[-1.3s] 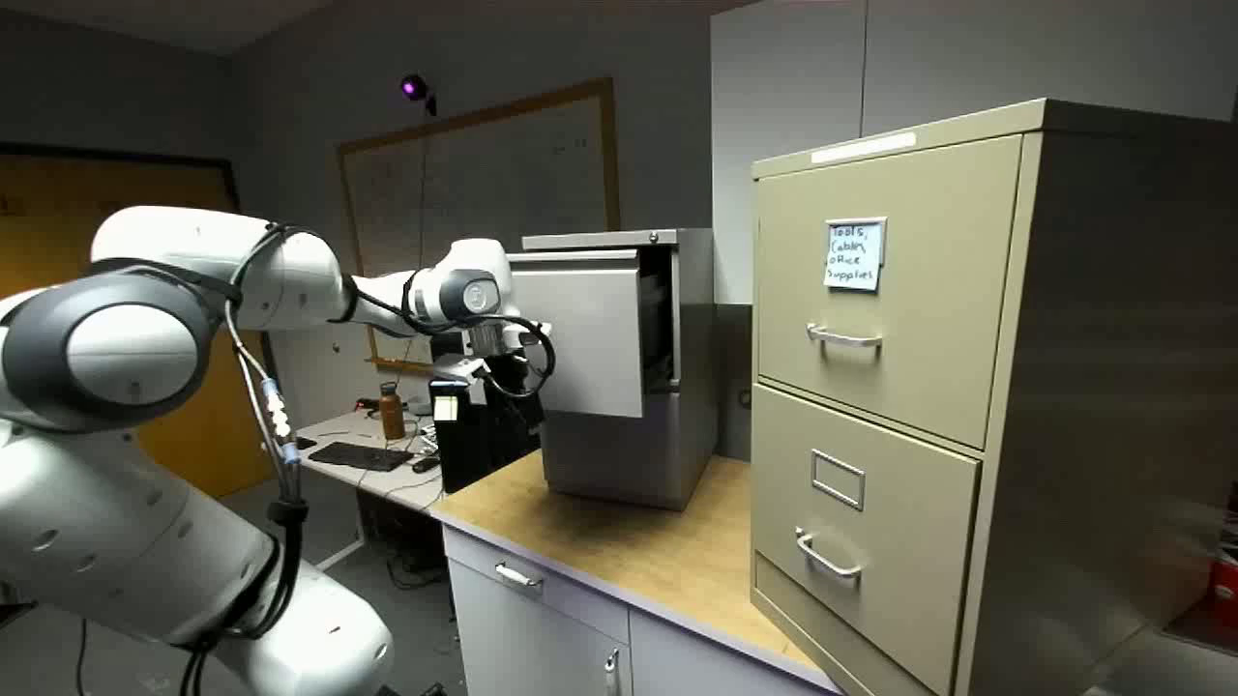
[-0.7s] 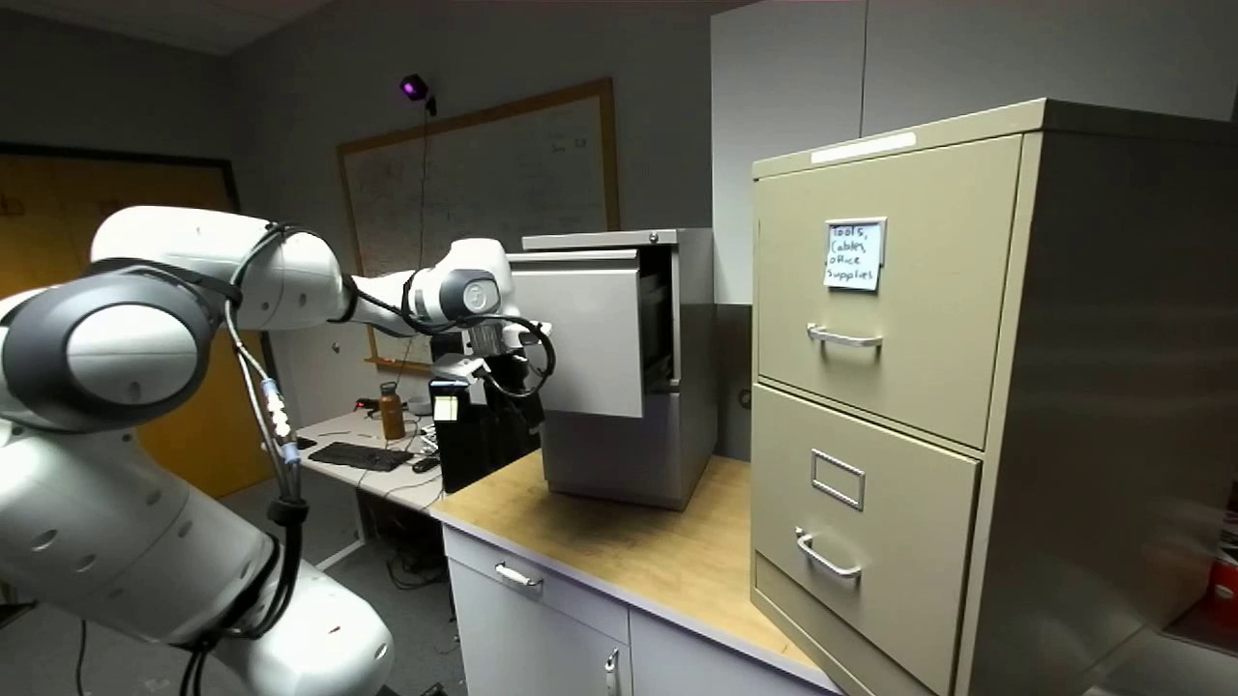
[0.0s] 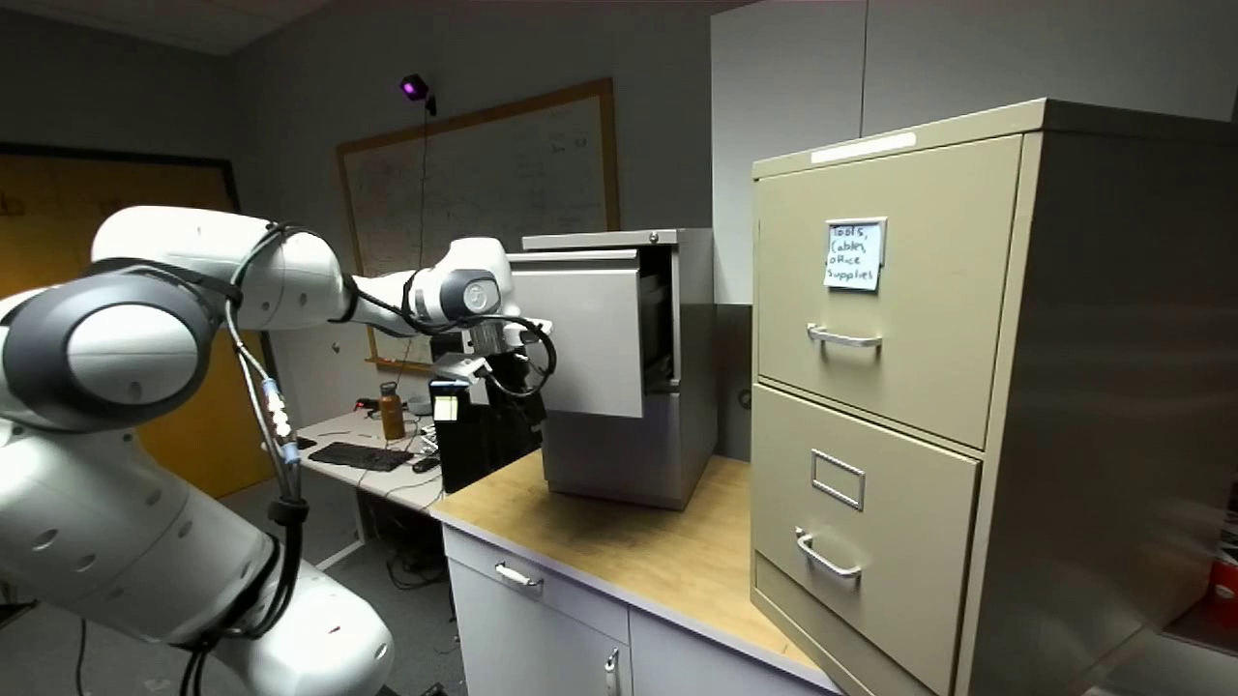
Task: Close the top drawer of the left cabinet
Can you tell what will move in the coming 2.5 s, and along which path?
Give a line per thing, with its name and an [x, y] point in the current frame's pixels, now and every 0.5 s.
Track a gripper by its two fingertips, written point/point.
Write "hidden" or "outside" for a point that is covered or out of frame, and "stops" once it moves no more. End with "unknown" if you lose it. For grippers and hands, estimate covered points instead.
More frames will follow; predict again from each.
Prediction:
black robot gripper: [509, 421]/[534, 429] [520, 396]/[542, 405] [528, 363]/[546, 368] [535, 329]/[550, 327] [543, 313]/[556, 310] [551, 306]/[563, 306]

